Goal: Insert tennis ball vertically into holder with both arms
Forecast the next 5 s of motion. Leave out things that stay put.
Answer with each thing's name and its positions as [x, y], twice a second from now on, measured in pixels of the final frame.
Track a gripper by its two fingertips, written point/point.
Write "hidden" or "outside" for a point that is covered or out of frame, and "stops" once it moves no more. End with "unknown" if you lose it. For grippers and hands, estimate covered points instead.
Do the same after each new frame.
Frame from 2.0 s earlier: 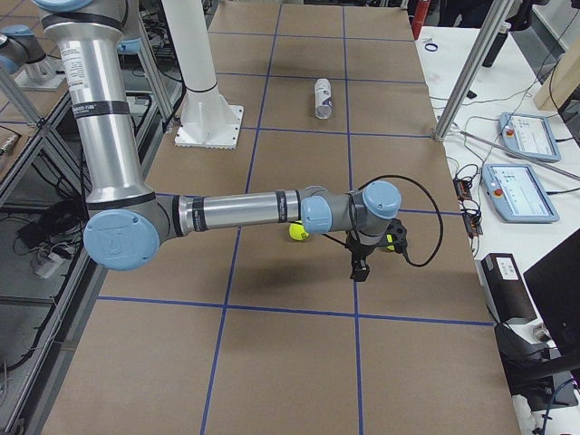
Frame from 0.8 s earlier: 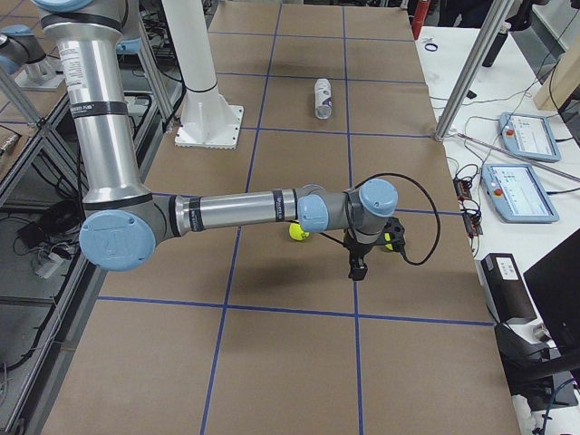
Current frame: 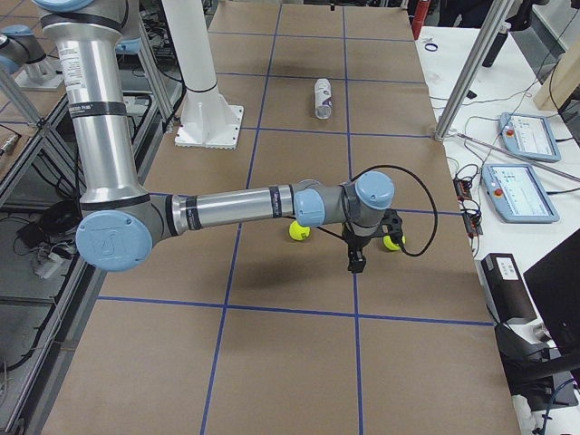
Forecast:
robot's left gripper: [335, 7]/[331, 12] [336, 7]/[332, 12] [343, 5]/[338, 10] [358, 6]/[352, 11] [363, 30]/[355, 36] [359, 59]/[346, 65] [344, 81]/[328, 85] [344, 90]/[326, 93] [340, 96]/[322, 98] [335, 102]/[318, 103] [332, 107]/[315, 108]
robot's right gripper: [345, 241]/[351, 269] [343, 241]/[349, 269] [338, 234]/[344, 262] [337, 237]/[342, 265] [334, 239]/[341, 267] stops

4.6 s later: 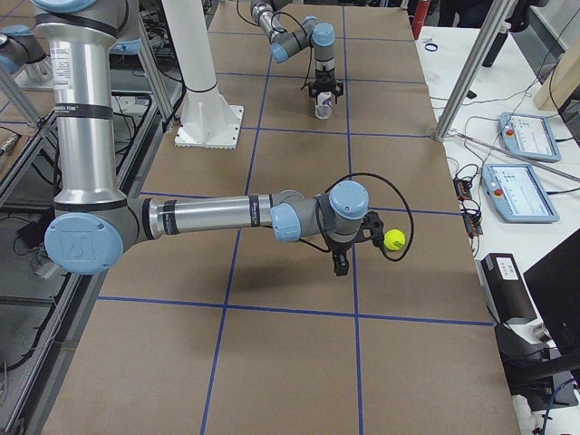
clear tennis ball can: [323, 98] [323, 98] [323, 98] [323, 98] [323, 98] [324, 99] [327, 100] [331, 102] [334, 103] stops
robot's left gripper: [335, 104]/[317, 105] [331, 108]/[313, 108] [330, 110]/[312, 110] [331, 111]/[313, 112] [332, 112]/[313, 113] [332, 113]/[315, 114] [338, 111]/[322, 113] [358, 99]/[342, 108] [360, 84]/[346, 93] [349, 84]/[336, 91] [345, 84]/[332, 91]
robot's right gripper: [332, 241]/[338, 269] [332, 241]/[337, 270] [331, 241]/[337, 270] [331, 241]/[337, 270] [331, 241]/[337, 270] [332, 241]/[337, 270] [332, 241]/[337, 269] [333, 239]/[339, 268] [336, 234]/[342, 262] [339, 216]/[341, 243] [336, 210]/[338, 237]

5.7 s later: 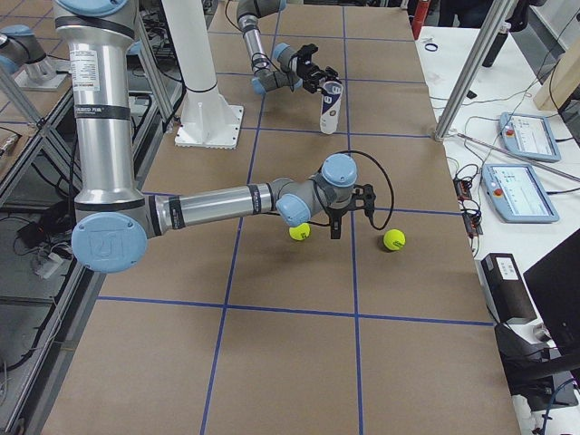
yellow tennis ball: [299, 230] [299, 230] [299, 230] [299, 230] [299, 230] [299, 230] [299, 230] [300, 225] [305, 207] [316, 174] [325, 144]
robot's right gripper: [334, 208]/[334, 234] [333, 206]/[334, 232] [330, 201]/[330, 226] [319, 203]/[317, 227] [305, 211]/[304, 234] [300, 216]/[300, 238] [300, 219]/[300, 240] [300, 220]/[300, 235] [305, 203]/[305, 219] [321, 166]/[318, 181] [328, 130]/[325, 145]

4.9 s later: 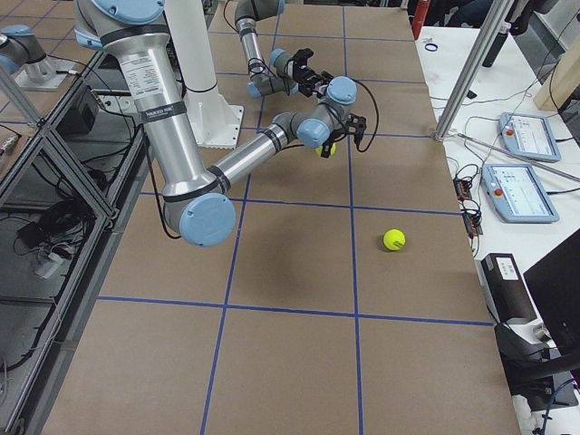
yellow tennis ball: [325, 147] [326, 127] [327, 108] [328, 92] [330, 88] [331, 86] [330, 86] [328, 105] [324, 129] stops
robot's right gripper: [328, 135]/[325, 150] [330, 109]/[326, 124] [331, 93]/[326, 108] [332, 86]/[328, 100] [334, 81]/[330, 96] [334, 79]/[330, 93] [332, 80]/[328, 94] [333, 78]/[328, 96] [333, 78]/[328, 97] [342, 94]/[336, 113] [357, 120]/[352, 140]

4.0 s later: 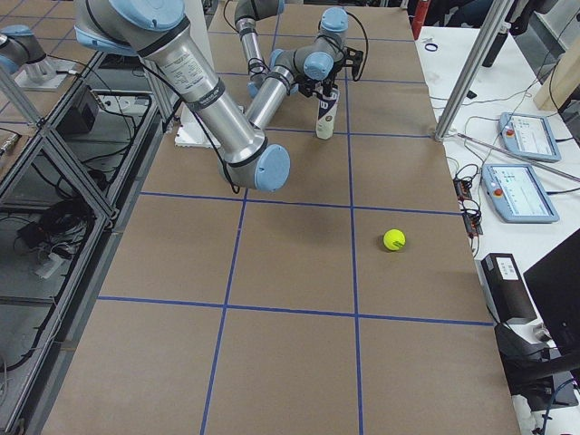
yellow tennis ball: [393, 239] [393, 239] [393, 239] [393, 239] [393, 239] [393, 239] [393, 239] [394, 234] [395, 221] [396, 208] [376, 169]
robot's right gripper: [333, 77]/[328, 96] [341, 92]/[335, 111] [356, 118]/[351, 138] [380, 157]/[376, 177] [392, 198]/[390, 218] [392, 216]/[391, 236] [391, 223]/[391, 242] [391, 231]/[391, 250] [392, 236]/[393, 250] [398, 217]/[398, 230] [375, 158]/[371, 170]

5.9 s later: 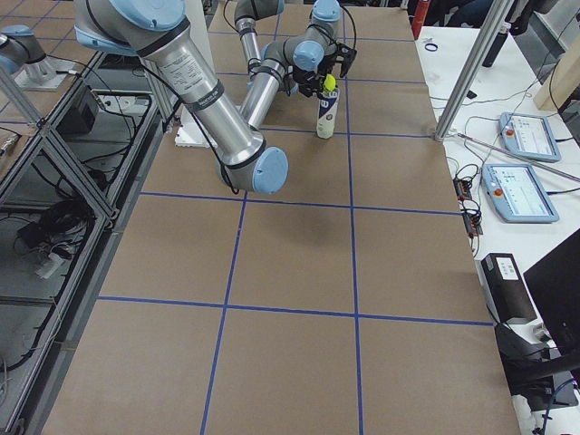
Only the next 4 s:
yellow tennis ball: [325, 83] [326, 83] [327, 83] [328, 83] [330, 85] [328, 97] [327, 109] [325, 119] [325, 119]
robot's left gripper: [336, 89]/[323, 98] [336, 89]/[323, 98] [336, 89]/[323, 98] [336, 89]/[323, 98] [336, 89]/[323, 98] [336, 89]/[323, 98] [336, 89]/[323, 97] [337, 86]/[322, 95] [334, 71]/[319, 80]
robot's right gripper: [328, 80]/[321, 92] [327, 78]/[320, 90] [328, 80]/[321, 91] [330, 78]/[324, 90] [331, 80]/[325, 91] [333, 76]/[323, 92] [335, 76]/[326, 92] [339, 78]/[329, 94] [341, 83]/[331, 99]

